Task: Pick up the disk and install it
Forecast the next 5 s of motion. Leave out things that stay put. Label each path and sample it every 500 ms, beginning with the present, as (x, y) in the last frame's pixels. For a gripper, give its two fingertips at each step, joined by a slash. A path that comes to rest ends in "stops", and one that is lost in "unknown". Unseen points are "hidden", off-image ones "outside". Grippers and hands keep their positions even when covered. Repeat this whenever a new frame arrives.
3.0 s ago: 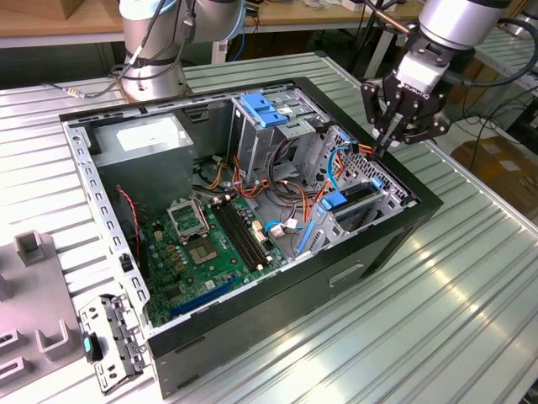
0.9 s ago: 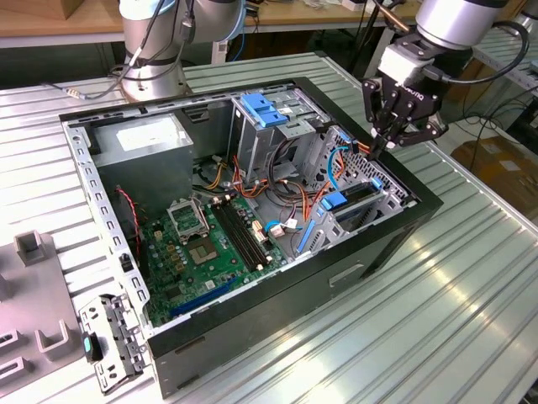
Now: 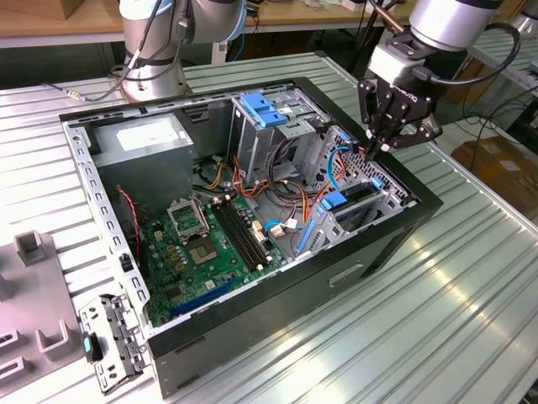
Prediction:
SATA power cable plug: (367, 156) (365, 157) (364, 160) (361, 164) (360, 166) (360, 167) (359, 168) (359, 168) (358, 170) stops
gripper: (372, 152)/(375, 155) (369, 154)/(372, 157) (371, 157)/(375, 160) (369, 161)/(372, 164) (368, 163)/(371, 167) (367, 165)/(370, 168) (367, 165)/(370, 168) (367, 165)/(370, 168) (366, 167)/(369, 170) (365, 170)/(368, 173) (364, 173)/(367, 176)

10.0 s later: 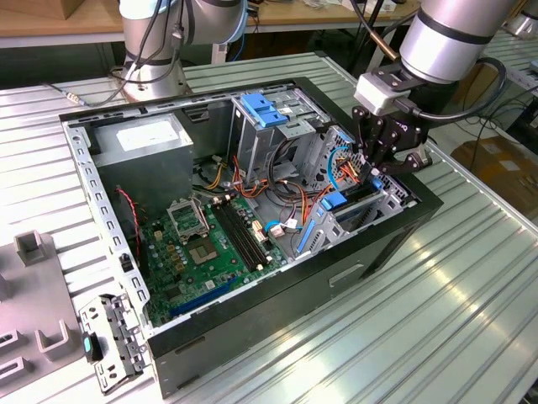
gripper: (367, 178)/(367, 178) (367, 178)/(367, 178) (366, 178)/(366, 178) (363, 179)/(363, 180) (361, 180)/(361, 180) (368, 161)/(368, 161) (365, 144)/(365, 144) (359, 139)/(360, 140) (357, 142)/(358, 143) (353, 143)/(360, 148) (353, 141)/(360, 146)

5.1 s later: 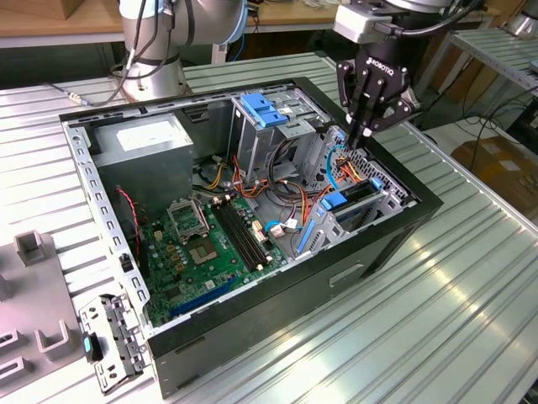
gripper: (353, 141)/(360, 146) (353, 140)/(360, 145) (351, 140)/(358, 145) (349, 143)/(355, 148) (350, 149)/(356, 153) (352, 154)/(355, 156) (352, 155)/(355, 157) (354, 158)/(357, 160) (350, 161)/(353, 163) (349, 165)/(351, 167) (348, 167)/(351, 169)

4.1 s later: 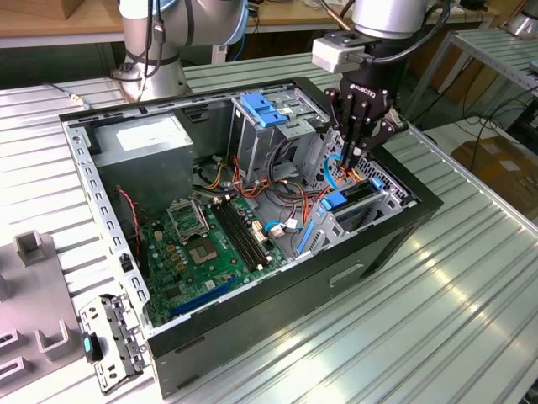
gripper: (349, 162)/(352, 164) (348, 165)/(351, 168) (348, 167)/(351, 169) (348, 167)/(351, 169) (348, 167)/(351, 169) (347, 167)/(350, 169) (347, 170)/(350, 172) (350, 172)/(352, 175) (354, 175)/(356, 178) stops

